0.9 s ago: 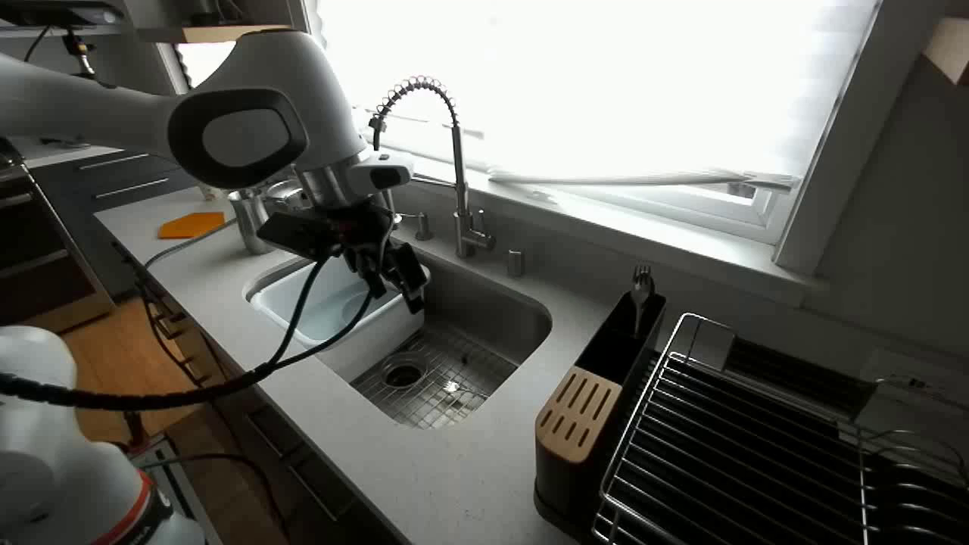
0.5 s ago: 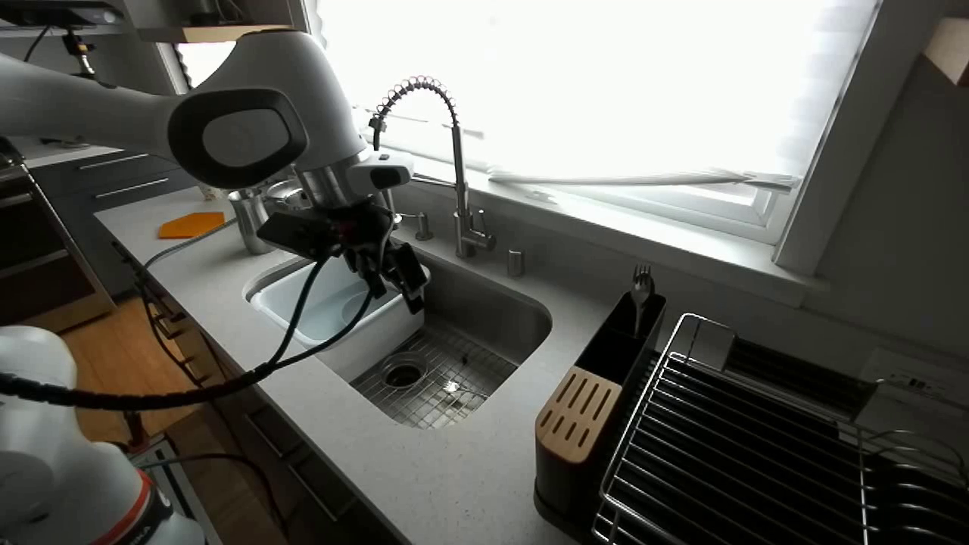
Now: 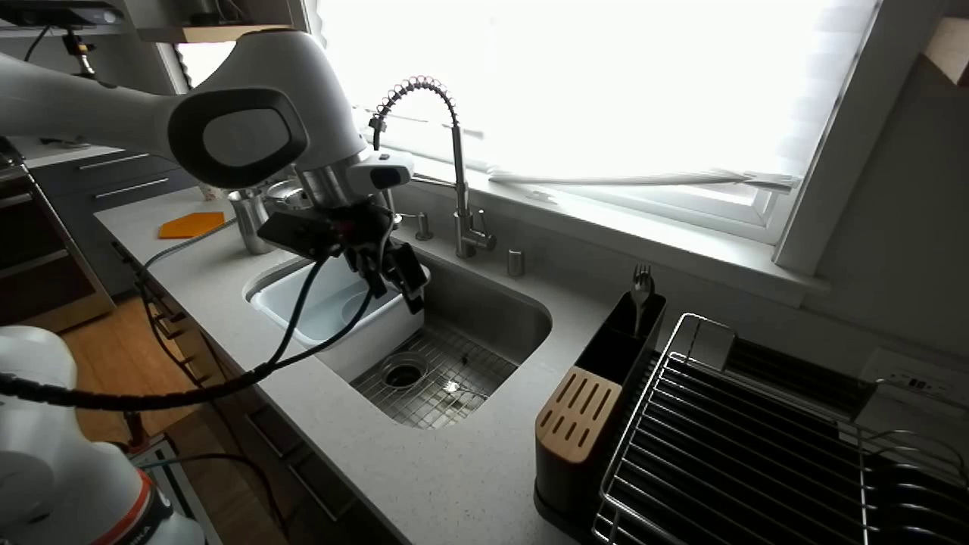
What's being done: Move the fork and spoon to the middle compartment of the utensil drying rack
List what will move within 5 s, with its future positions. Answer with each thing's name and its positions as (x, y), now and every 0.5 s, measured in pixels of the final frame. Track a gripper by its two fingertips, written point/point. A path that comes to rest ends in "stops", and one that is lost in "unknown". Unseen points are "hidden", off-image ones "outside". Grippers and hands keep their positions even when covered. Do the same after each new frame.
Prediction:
metal fork: (636, 321) (636, 321) (636, 321) (636, 321) (636, 321) (636, 321) (637, 320) (638, 320) (641, 306) (646, 272) (640, 245)
metal spoon: (634, 325) (634, 325) (634, 325) (634, 325) (634, 325) (634, 325) (635, 325) (637, 324) (640, 311) (645, 276) (639, 251)
gripper: (418, 310)/(383, 297) (476, 279)/(453, 259) (556, 261)/(542, 233) (627, 272)/(617, 243) (650, 282)/(638, 254) (650, 290)/(639, 264) (650, 288)/(646, 278) (651, 283)/(650, 280) (653, 270)/(652, 267) (658, 227)/(657, 224) (653, 195)/(652, 192)

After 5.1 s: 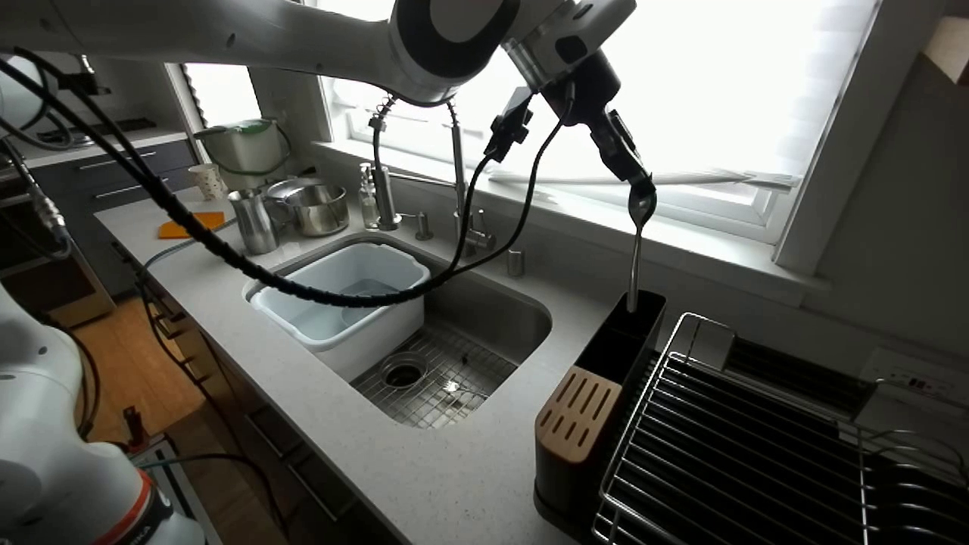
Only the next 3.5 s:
metal fork: (637, 239) (631, 264) (626, 288) (617, 315) (615, 335) (615, 346) (623, 356) (624, 357)
metal spoon: (636, 245) (630, 270) (624, 294) (615, 321) (613, 341) (612, 351) (614, 363) (615, 365)
gripper: (650, 195)/(649, 192) (643, 218)/(642, 214) (647, 241)/(646, 238) (633, 276)/(633, 272) (635, 298)/(634, 294) (634, 309)/(634, 305) (635, 318)/(633, 295) (640, 304)/(636, 260)

